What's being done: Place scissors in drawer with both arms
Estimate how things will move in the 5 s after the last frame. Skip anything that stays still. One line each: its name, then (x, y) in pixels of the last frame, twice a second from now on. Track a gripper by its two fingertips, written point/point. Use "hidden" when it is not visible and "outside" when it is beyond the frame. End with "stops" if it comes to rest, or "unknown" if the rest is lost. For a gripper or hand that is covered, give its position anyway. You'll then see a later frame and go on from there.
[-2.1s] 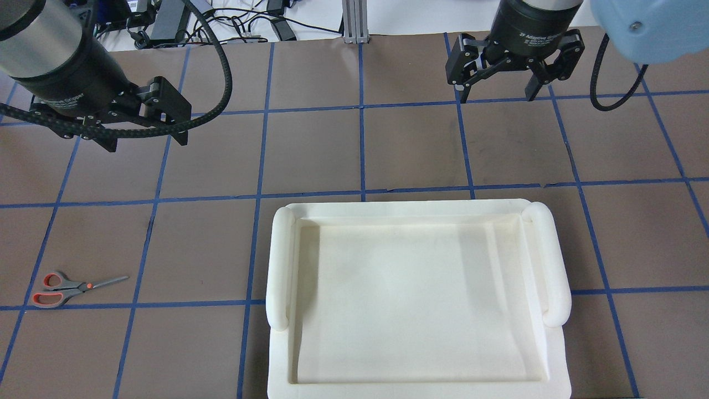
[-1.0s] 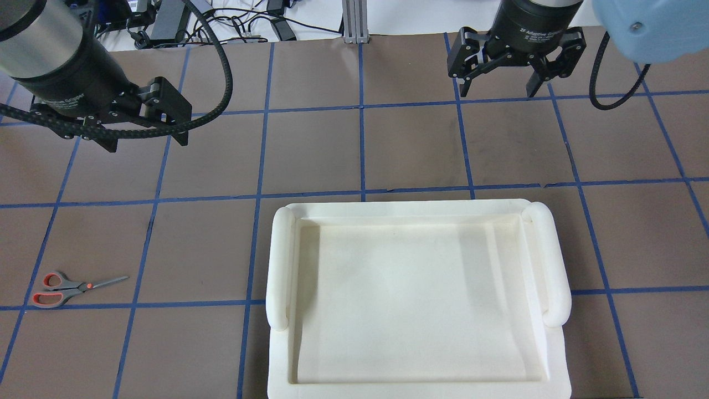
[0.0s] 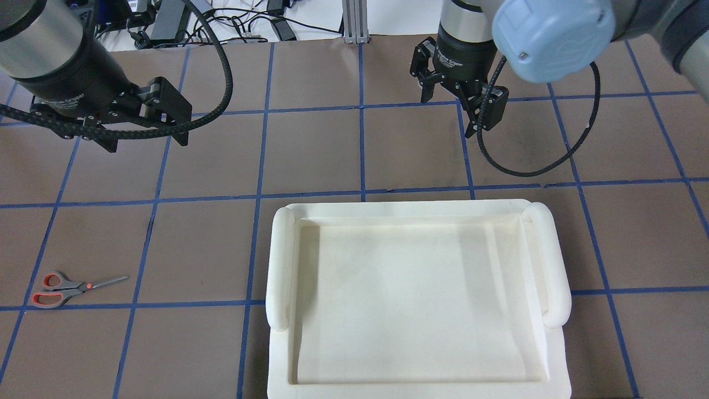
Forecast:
robot's left gripper: (119, 146)/(184, 139) (120, 146)/(185, 140) (120, 146)/(185, 140) (121, 148)/(186, 142) (123, 152)/(186, 146) (111, 178)/(163, 190) (62, 223)/(90, 245) (43, 249)/(55, 280) (67, 254)/(66, 291) (80, 275)/(75, 313) (80, 273)/(74, 311)
robot's right gripper: (432, 99)/(473, 130) (403, 124)/(433, 157) (391, 143)/(412, 176) (384, 155)/(399, 187) (382, 166)/(395, 198) (385, 178)/(398, 209) (387, 185)/(399, 215) (388, 189)/(400, 219) (387, 194)/(399, 223) (386, 196)/(398, 225) (385, 200)/(397, 229)

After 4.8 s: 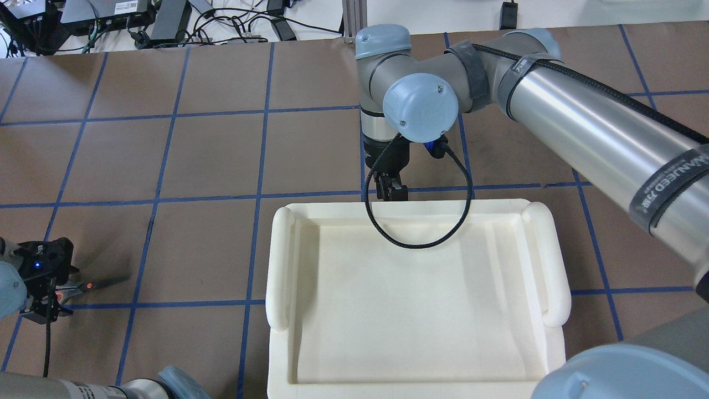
orange-handled scissors: (73, 288) (73, 288) (73, 288) (68, 282) (63, 277) (61, 253) (64, 189) (101, 157) (152, 139) (195, 125) (197, 127)
wooden drawer with white handle: hidden hidden hidden hidden hidden (395, 255) (394, 246) (393, 239) (393, 233) (392, 227) (392, 220)
robot's left gripper: (79, 273)/(73, 312) (82, 273)/(76, 310) (85, 277)/(80, 305) (84, 277)/(80, 301) (80, 276)/(77, 293) (65, 255)/(62, 272) (64, 189)/(60, 205) (125, 136)/(123, 152) (183, 124)/(182, 140) (202, 122)/(200, 139) (204, 125)/(203, 142)
robot's right gripper: (385, 199)/(397, 227) (385, 203)/(397, 231) (380, 190)/(393, 220) (377, 180)/(393, 210) (374, 169)/(392, 199) (373, 161)/(391, 190) (371, 153)/(389, 182) (372, 148)/(390, 176) (371, 145)/(390, 173) (369, 137)/(387, 166) (368, 132)/(386, 160)

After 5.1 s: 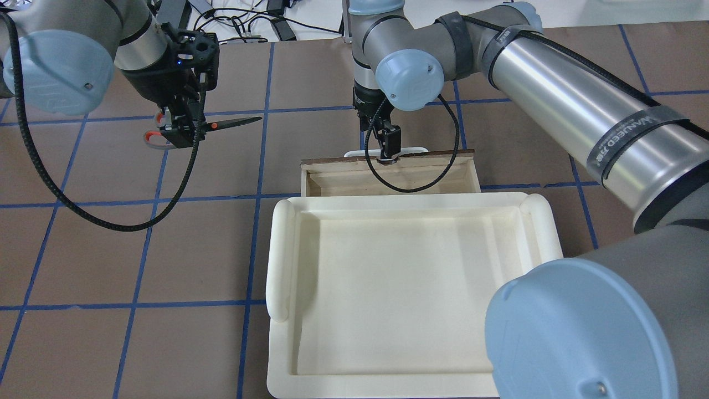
orange-handled scissors: (197, 127) (200, 128) (201, 129) (201, 129) (201, 129) (211, 129) (262, 139) (333, 152) (364, 173) (389, 190) (389, 199)
wooden drawer with white handle: (392, 219) (394, 211) (394, 206) stops
robot's left gripper: (204, 125)/(203, 142) (206, 126)/(205, 142) (207, 126)/(206, 143) (208, 126)/(206, 143) (208, 126)/(207, 143) (217, 126)/(216, 143) (269, 136)/(266, 153) (341, 151)/(341, 167) (384, 173)/(386, 188) (391, 194)/(393, 208) (394, 204)/(396, 218)
robot's right gripper: (368, 131)/(386, 159) (371, 126)/(390, 154) (371, 119)/(390, 147) (370, 116)/(390, 143) (374, 108)/(393, 136) (389, 90)/(417, 119) (429, 72)/(480, 90) (472, 67)/(532, 66) (482, 73)/(544, 70) stops

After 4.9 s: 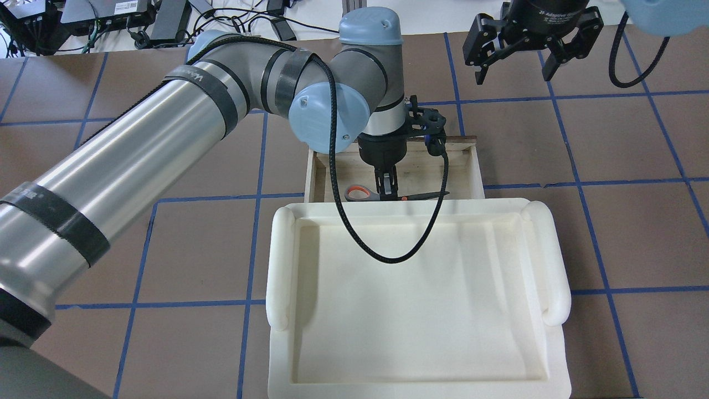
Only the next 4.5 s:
robot's left gripper: (393, 203)/(395, 218) (398, 196)/(403, 223) (394, 177)/(402, 212) (329, 128)/(348, 162) (219, 91)/(256, 116) (137, 91)/(195, 96) (124, 117)/(185, 111) (127, 125)/(189, 114) (128, 127)/(190, 116) (130, 126)/(190, 121)

